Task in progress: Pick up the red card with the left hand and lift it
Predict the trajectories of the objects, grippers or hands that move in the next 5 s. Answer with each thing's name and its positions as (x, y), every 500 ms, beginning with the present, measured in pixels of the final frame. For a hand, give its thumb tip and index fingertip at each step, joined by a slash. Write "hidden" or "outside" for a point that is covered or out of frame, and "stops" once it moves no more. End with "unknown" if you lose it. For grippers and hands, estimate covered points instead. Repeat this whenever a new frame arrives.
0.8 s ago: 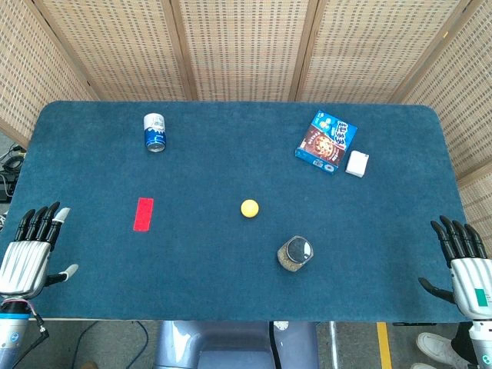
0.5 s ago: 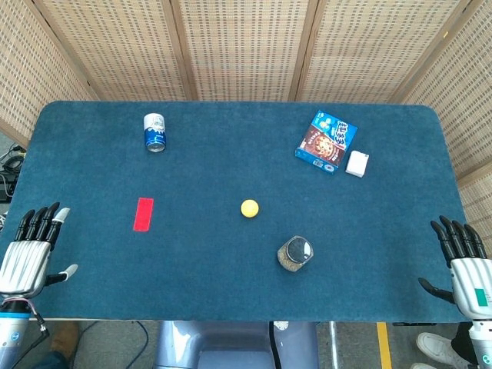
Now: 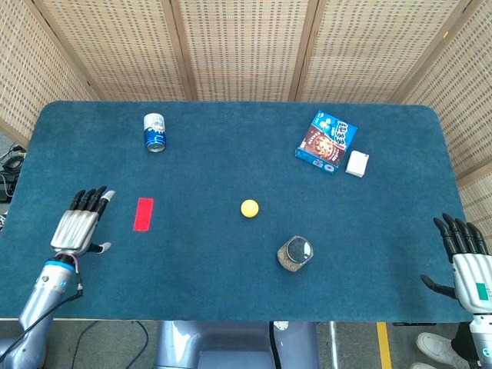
left robot hand: (109, 244)/(114, 191) (124, 237)/(129, 196) (136, 232)/(140, 200) (138, 232)/(140, 201) (139, 228)/(141, 197) (137, 223)/(139, 198) (133, 229)/(134, 214) (133, 229)/(133, 218) (135, 231)/(136, 221) (138, 230)/(138, 221) (139, 229)/(138, 223)

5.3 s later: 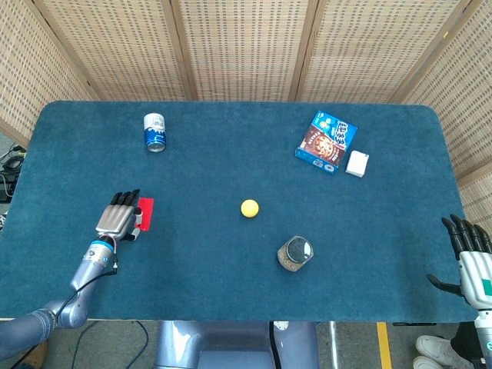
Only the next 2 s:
red card: (143, 214) (143, 214) (143, 213) (145, 199) (145, 171)
left robot hand: (139, 229)/(138, 224) (139, 228)/(138, 225) (140, 223)/(139, 220) (142, 200)/(142, 196) (141, 171)/(141, 167)

